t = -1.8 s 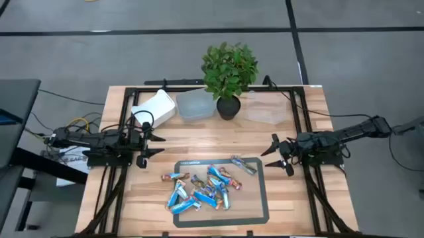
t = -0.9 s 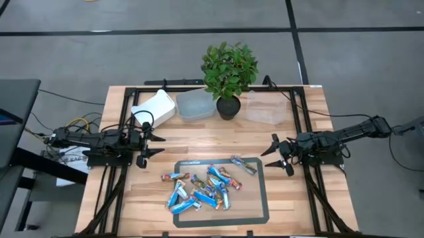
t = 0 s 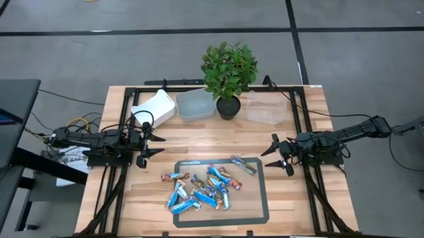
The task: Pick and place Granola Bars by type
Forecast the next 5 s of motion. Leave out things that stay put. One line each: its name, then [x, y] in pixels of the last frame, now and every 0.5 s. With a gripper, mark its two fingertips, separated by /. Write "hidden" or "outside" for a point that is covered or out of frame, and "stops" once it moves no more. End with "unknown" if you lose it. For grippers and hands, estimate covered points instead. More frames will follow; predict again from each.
brown and blue granola bar: [175, 177] [175, 177] [175, 177] [175, 177] [176, 177] [180, 175] [190, 153] [197, 113] [198, 107] [196, 109] [193, 110]
robot's left gripper: [166, 141]/[165, 149] [171, 142]/[171, 150] [178, 164]/[176, 172] [174, 173]/[172, 181] [171, 172]/[170, 180] [171, 173]/[171, 176] [194, 155]/[194, 157] [194, 111]/[195, 113] [193, 107]/[194, 109] [191, 104]/[192, 108] [190, 100]/[194, 108]

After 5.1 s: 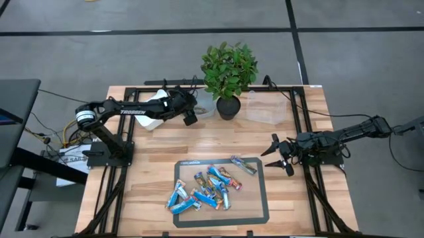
blue granola bar: [184, 206] [184, 206] [184, 206] [184, 206] [184, 206] [185, 212] [185, 212] [186, 212] [198, 188] [199, 121] [195, 103]
robot's left gripper: [189, 98]/[193, 106] [198, 116]/[199, 126] [190, 158]/[187, 169] [181, 190]/[179, 200] [179, 203]/[177, 214] [184, 208]/[183, 217] [184, 210]/[183, 214] [184, 212]/[184, 212] [204, 187]/[204, 187] [201, 115]/[201, 115] [193, 102]/[193, 102]

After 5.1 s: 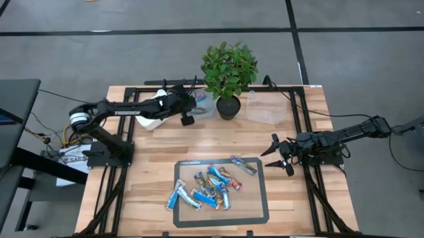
blue granola bar: [174, 195] [174, 195] [174, 195] [174, 195] [174, 195] [174, 195] [174, 195] [174, 195] [174, 195] [173, 196] [174, 177]
robot's left gripper: [193, 102]/[193, 102] [192, 100]/[194, 106] [201, 108]/[201, 116] [202, 95]/[204, 102] [201, 122]/[201, 130] [184, 173]/[184, 181] [169, 185]/[172, 192] [170, 195]/[173, 202] [172, 194]/[176, 201] [173, 197]/[175, 200] [175, 183]/[175, 185]

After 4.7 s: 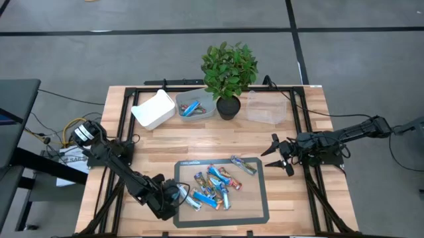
blue granola bar: [173, 196] [175, 164] [178, 133] [174, 119] [166, 115] [159, 113] stops
robot's left gripper: [173, 198]/[173, 199] [178, 169]/[178, 171] [180, 129]/[181, 131] [167, 112]/[169, 114] [151, 104]/[152, 106] [152, 106]/[155, 108] [162, 104]/[167, 109] [186, 139]/[185, 147] [181, 181]/[177, 188] [190, 194]/[185, 200] [191, 196]/[186, 201]

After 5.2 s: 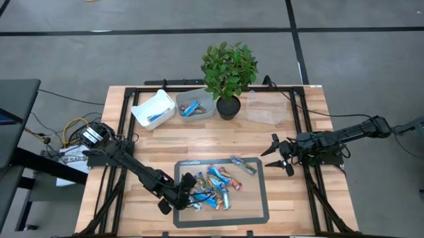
silver and blue granola bar: [190, 198] [191, 198] [200, 164] [176, 118] [159, 106] [154, 109] [151, 112] stops
robot's left gripper: [189, 196]/[185, 200] [189, 197]/[189, 197] [200, 167]/[200, 167] [182, 115]/[182, 116] [156, 106]/[156, 107] [149, 109]/[150, 109] [150, 105]/[155, 109] [170, 109]/[175, 116] [187, 147]/[186, 156] [196, 188]/[192, 197] [202, 195]/[199, 203]

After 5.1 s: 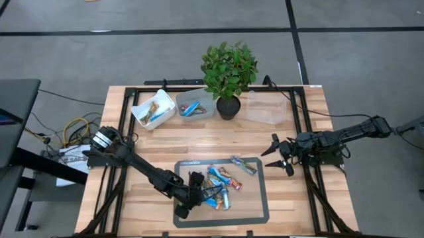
blue granola bar: [205, 199] [205, 198] [205, 195] [209, 180] [194, 129] [168, 109] hidden hidden hidden [153, 112] [153, 112]
robot's left gripper: [203, 194]/[199, 203] [204, 193]/[201, 199] [204, 191]/[203, 193] [206, 177]/[205, 179] [191, 131]/[192, 132] [164, 111]/[166, 112] [147, 109]/[148, 110] [147, 108]/[152, 111] [165, 111]/[170, 117] [187, 143]/[187, 150] [196, 168]/[193, 174]

